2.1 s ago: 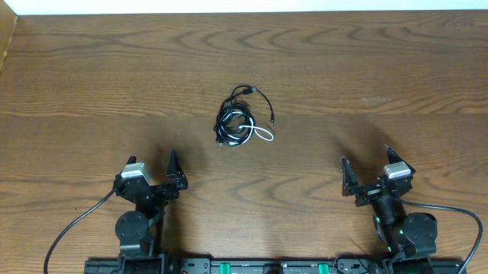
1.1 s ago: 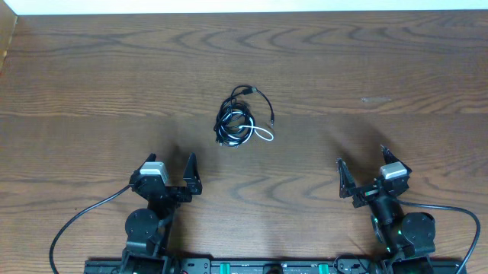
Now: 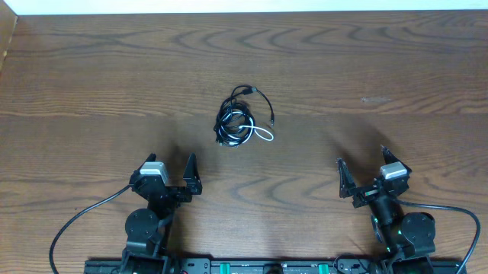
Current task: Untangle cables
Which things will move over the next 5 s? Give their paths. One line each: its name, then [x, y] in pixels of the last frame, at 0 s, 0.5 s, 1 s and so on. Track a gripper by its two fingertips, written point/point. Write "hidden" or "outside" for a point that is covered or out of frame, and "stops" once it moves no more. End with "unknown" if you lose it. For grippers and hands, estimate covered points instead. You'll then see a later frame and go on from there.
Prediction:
robot's left gripper: [156, 156]/[193, 157] [156, 156]/[193, 157] [143, 159]/[184, 160] [145, 125]/[189, 126] [165, 136]/[202, 137] stops

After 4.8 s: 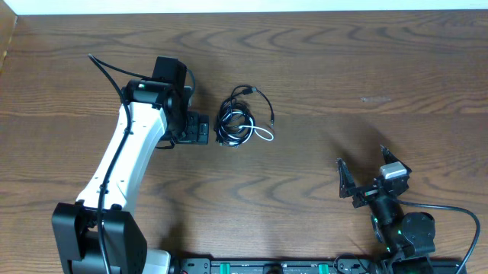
black cable: [237, 117] [237, 117] [237, 117] [237, 117] [237, 117] [238, 118] [242, 122] [253, 122] [260, 126] [276, 133] [278, 134]
white cable: [243, 129] [243, 129] [243, 129] [243, 129] [243, 129] [244, 130] [248, 132] [262, 131] [262, 132] [278, 137] [279, 137]
robot's left gripper: [165, 137]/[203, 138] [165, 137]/[203, 138] [165, 137]/[203, 138] [179, 109]/[214, 109] [181, 103]/[207, 98] [197, 121]/[217, 116] [217, 138]/[229, 134] [244, 136]/[247, 136] [225, 133]/[239, 129] [223, 131]/[239, 125] [235, 134]/[255, 129]
robot's right gripper: [341, 161]/[380, 150] [341, 161]/[380, 150] [341, 161]/[380, 150] [346, 157]/[387, 148] [376, 130]/[431, 119] [335, 81]/[378, 63] [315, 90]/[348, 73] [293, 101]/[307, 99] [260, 129]/[269, 130] [280, 138]/[288, 141] [285, 139]/[299, 140]

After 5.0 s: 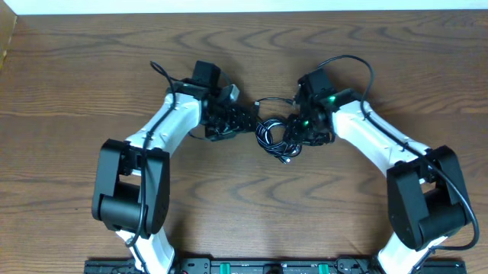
robot's left gripper: [235, 134]/[255, 129] [243, 135]/[261, 130] [258, 136]/[270, 134] [253, 129]/[259, 128] [253, 122]/[260, 121] [256, 127]/[260, 127] [257, 105]/[259, 105] [257, 122]/[258, 121] [265, 127]/[268, 127] [249, 125]/[272, 124] [241, 123]/[258, 121]
robot's right gripper: [285, 139]/[299, 140] [293, 144]/[296, 144] [293, 144]/[296, 144] [293, 144]/[296, 144] [293, 144]/[297, 144] [293, 144]/[296, 144] [286, 141]/[286, 141] [274, 137]/[290, 139] [284, 135]/[290, 136] [283, 132]/[293, 133] [278, 133]/[284, 132]

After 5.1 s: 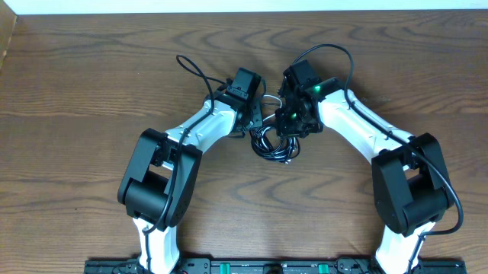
black cable: [275, 140] [276, 139] [276, 139] [274, 139] [274, 139] [271, 137] [263, 131] [258, 126] [256, 126] [253, 121] [249, 120]
white cable: [274, 132] [277, 131] [279, 130] [279, 130] [279, 130] [276, 127] [267, 120] [262, 115] [259, 114] [254, 111] [250, 111]
robot's left gripper: [245, 122]/[255, 120] [253, 97]/[254, 97] [242, 136]/[245, 136] [224, 116]/[244, 112] [247, 116]/[265, 112] [266, 121]/[277, 120] [268, 100]/[269, 99] [259, 101]/[261, 101] [257, 94]/[258, 93] [268, 114]/[269, 114] [266, 100]/[267, 101]
robot's right gripper: [279, 133]/[284, 133] [286, 131]/[294, 131] [288, 133]/[298, 134] [288, 132]/[298, 133] [288, 132]/[298, 133] [288, 132]/[298, 133] [288, 131]/[297, 132] [275, 122]/[287, 123] [274, 117]/[281, 117] [277, 97]/[277, 97] [272, 104]/[272, 104]

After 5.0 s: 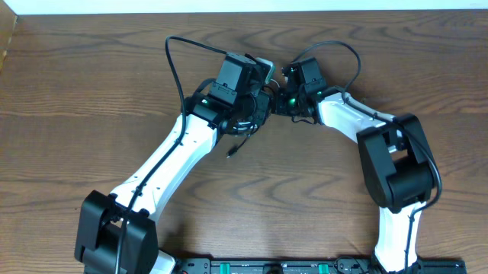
black cable: [249, 120] [245, 122] [242, 117] [241, 115] [242, 116] [244, 119] [239, 123] [233, 128] [247, 116] [261, 105] [278, 100]
white cable: [250, 111] [251, 110] [248, 109] [247, 109] [247, 110] [247, 115] [242, 121] [236, 127] [249, 116] [262, 106] [283, 99]
robot's left gripper: [266, 100]/[267, 101] [249, 130]/[250, 131] [235, 108]/[256, 117] [200, 107]/[212, 105] [243, 100]/[255, 98] [255, 110]/[257, 110] [253, 91]/[254, 91] [241, 96]/[242, 96] [250, 101]/[251, 101] [229, 84]/[230, 84] [213, 88]/[229, 88]
robot's right gripper: [272, 104]/[272, 104] [265, 102]/[265, 102] [264, 96]/[278, 102] [271, 106]/[291, 112] [273, 106]/[294, 112] [273, 106]/[294, 112] [264, 97]/[278, 103] [255, 110]/[267, 114] [245, 99]/[254, 99] [279, 78]/[279, 78] [294, 75]/[294, 75]

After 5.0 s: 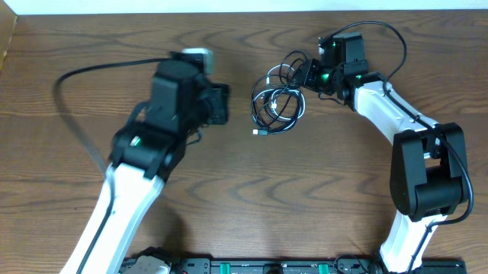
black cable: [278, 100] [272, 113] [264, 123] [259, 127] [260, 126] [262, 124] [261, 123] [262, 123] [263, 122] [276, 109] [279, 108]
white cable: [283, 99] [278, 109] [270, 120] [265, 122] [266, 121] [270, 118] [271, 116] [271, 116] [271, 117] [280, 112] [285, 113]
robot's left gripper: [213, 88]/[229, 88] [254, 113]/[275, 121] [266, 109]/[273, 111] [246, 89]/[248, 90] [229, 73]/[230, 73] [232, 112]/[233, 112] [234, 115]/[235, 115] [247, 113]/[248, 113] [254, 115]/[255, 115] [257, 118]/[262, 118] [248, 115]/[269, 114]
robot's right gripper: [294, 75]/[294, 75] [280, 88]/[280, 88] [265, 96]/[265, 96] [265, 101]/[265, 101] [271, 103]/[271, 103] [263, 94]/[274, 98] [292, 99]/[309, 104] [283, 90]/[299, 90] [288, 88]/[291, 87] [305, 67]/[305, 67] [316, 17]/[316, 17]

